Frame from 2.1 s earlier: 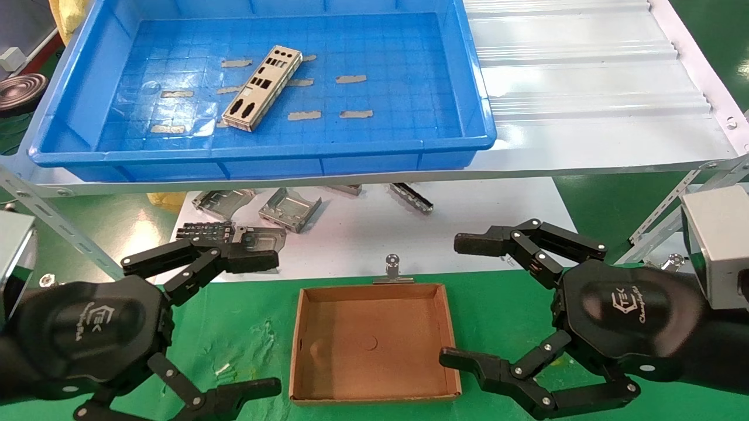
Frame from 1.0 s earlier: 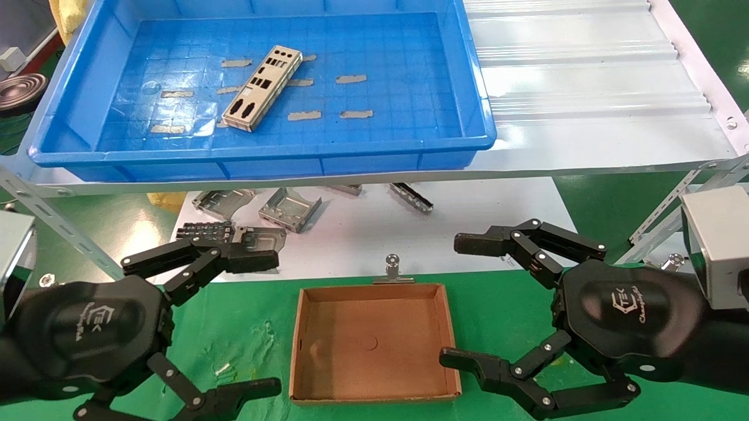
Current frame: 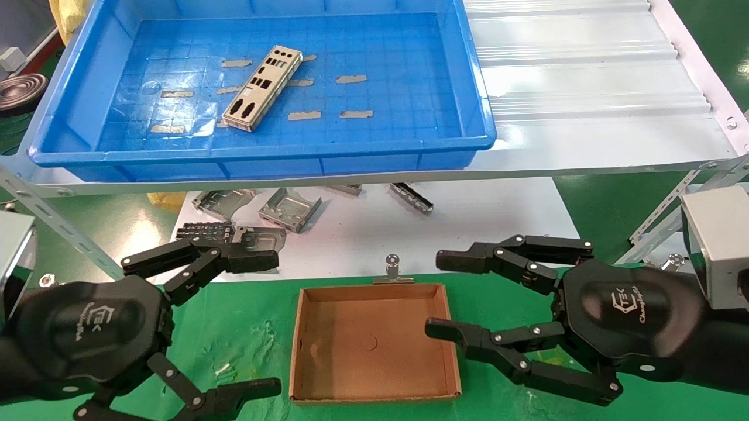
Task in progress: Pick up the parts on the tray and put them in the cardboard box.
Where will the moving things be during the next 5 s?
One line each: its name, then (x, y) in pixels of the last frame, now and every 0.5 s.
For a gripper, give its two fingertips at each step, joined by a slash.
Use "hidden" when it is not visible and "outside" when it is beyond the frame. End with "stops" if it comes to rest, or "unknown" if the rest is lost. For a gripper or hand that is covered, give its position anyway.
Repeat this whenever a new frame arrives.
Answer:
metal I/O shield plate: (262, 87) (262, 87) (262, 87) (262, 87) (262, 87) (262, 87) (263, 87) (264, 87) (260, 79) (249, 58) (262, 41)
left gripper: (277, 260)/(280, 386) (275, 247)/(279, 371) (266, 186)/(276, 296) (265, 71)/(296, 130) (262, 53)/(300, 97) (253, 53)/(294, 91) (254, 54)/(291, 84) (261, 57)/(291, 79) (263, 50)/(288, 67) (256, 30)/(279, 46) (274, 8)/(294, 25)
right gripper: (437, 260)/(426, 327) (429, 278)/(425, 305) (428, 287)/(427, 296) (428, 287)/(427, 296) (428, 286)/(427, 297) (430, 275)/(425, 308) (438, 261)/(428, 326) (449, 250)/(436, 345) (455, 243)/(440, 357) stops

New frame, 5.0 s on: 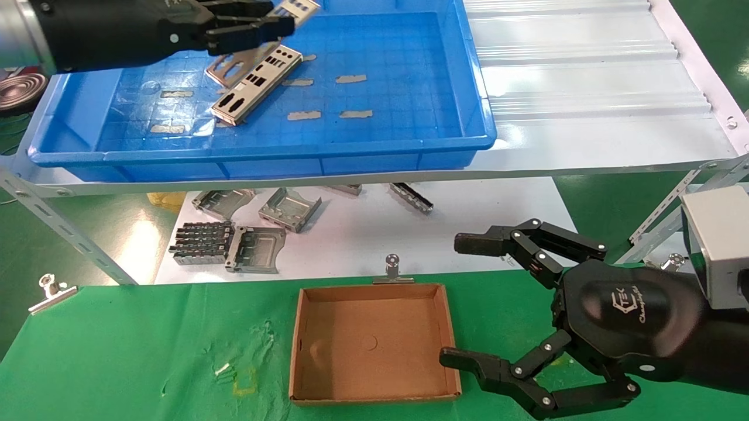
metal I/O shield plate: (262, 41) (310, 235) (352, 381) (366, 333) (369, 331) stops
left gripper: (274, 8)/(294, 25) (337, 209)/(331, 245) (387, 360)/(365, 409) (386, 313)/(386, 347) (388, 301)/(391, 343) (391, 289)/(395, 338) (390, 283)/(396, 343) (384, 286)/(392, 361) (367, 272)/(379, 355) (339, 256)/(351, 345) (308, 250)/(317, 354)

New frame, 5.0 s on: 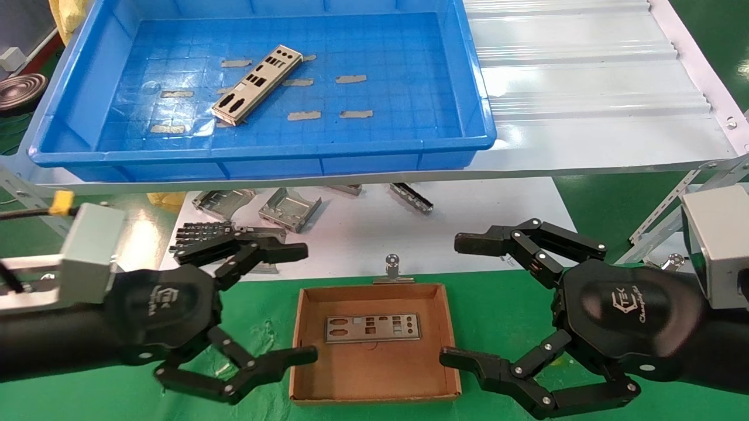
left gripper: (308, 250)/(317, 354) (276, 262)/(279, 391) stops

